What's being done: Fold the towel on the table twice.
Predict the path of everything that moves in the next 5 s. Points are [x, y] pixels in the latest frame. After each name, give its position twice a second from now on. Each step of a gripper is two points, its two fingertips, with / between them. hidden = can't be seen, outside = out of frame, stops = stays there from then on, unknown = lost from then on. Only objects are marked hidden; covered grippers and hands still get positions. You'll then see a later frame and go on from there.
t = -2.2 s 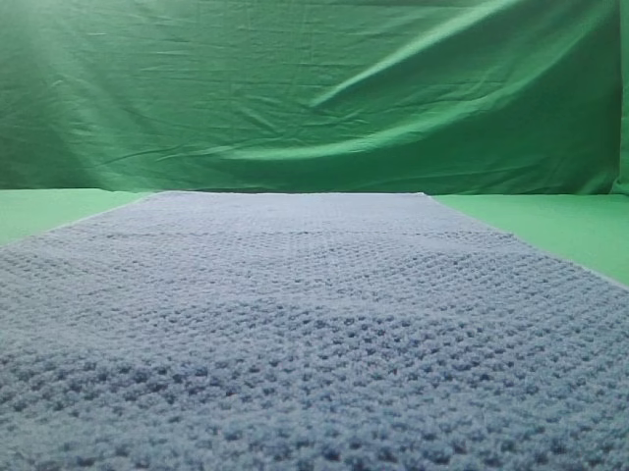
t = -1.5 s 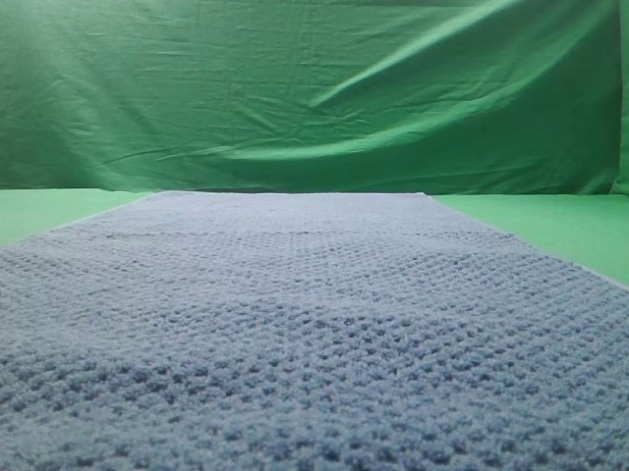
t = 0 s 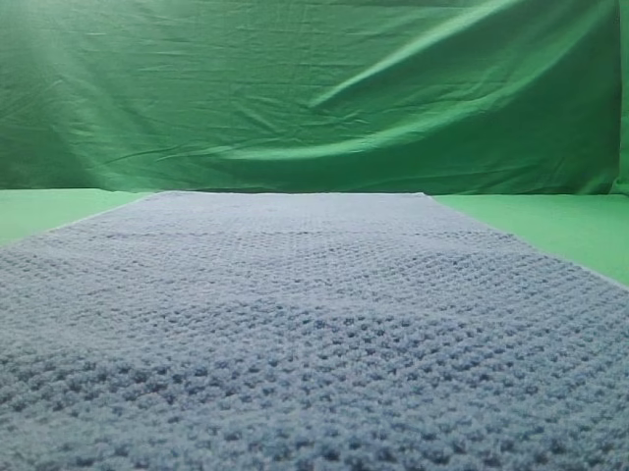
blue knitted towel: [311, 319] [311, 319] [311, 319] [311, 319] [311, 319] [311, 319] [311, 319] [311, 319] [311, 319] [307, 287] [302, 249]
left gripper: outside outside outside outside outside [17, 166]/[57, 166] [2, 210]/[88, 217] [7, 227]/[99, 231] [25, 235]/[105, 236] [63, 174]/[115, 175] [99, 101]/[126, 104]
right gripper: outside outside outside outside outside [477, 183]/[519, 181] [428, 221]/[522, 217] [421, 231]/[520, 229] [426, 235]/[510, 232] [425, 183]/[479, 178] [420, 121]/[448, 117]

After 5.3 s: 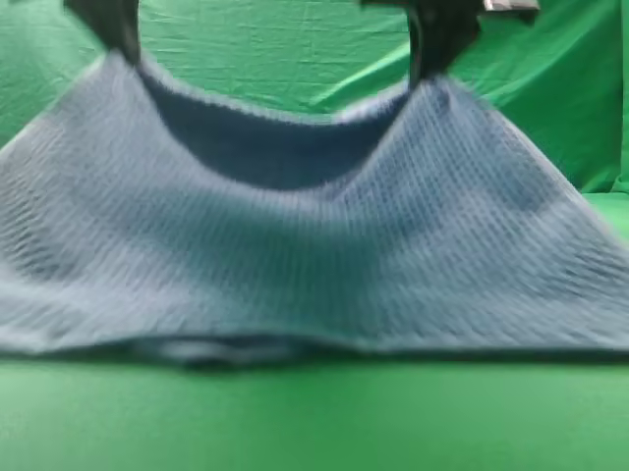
blue knitted towel: [300, 228] [290, 132] [288, 90] [293, 93] [298, 98] [303, 105] [306, 141] [309, 178] [307, 203] [303, 220] [303, 224]
left gripper: [119, 61]/[133, 64] outside outside outside outside outside outside outside [42, 116]/[55, 117] [51, 151]/[64, 153] [71, 165]/[84, 166]
right gripper: [417, 86]/[430, 82] outside outside outside outside outside outside [572, 77]/[593, 75] [519, 117]/[537, 112] [465, 162]/[481, 158] [462, 171]/[476, 167]

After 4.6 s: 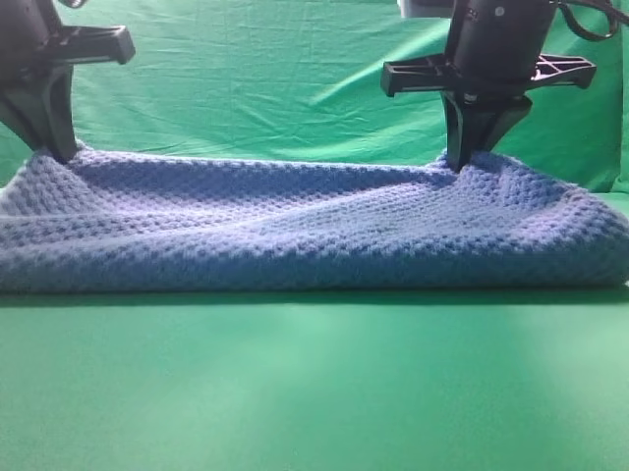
blue knitted towel: [303, 224] [303, 228] [304, 231] [304, 235] stops
left gripper: [53, 160]/[66, 162] [65, 171]/[85, 168] outside outside outside outside outside outside outside outside outside
right gripper: [456, 171]/[471, 167] [461, 174]/[486, 166] outside outside outside outside outside outside outside outside outside

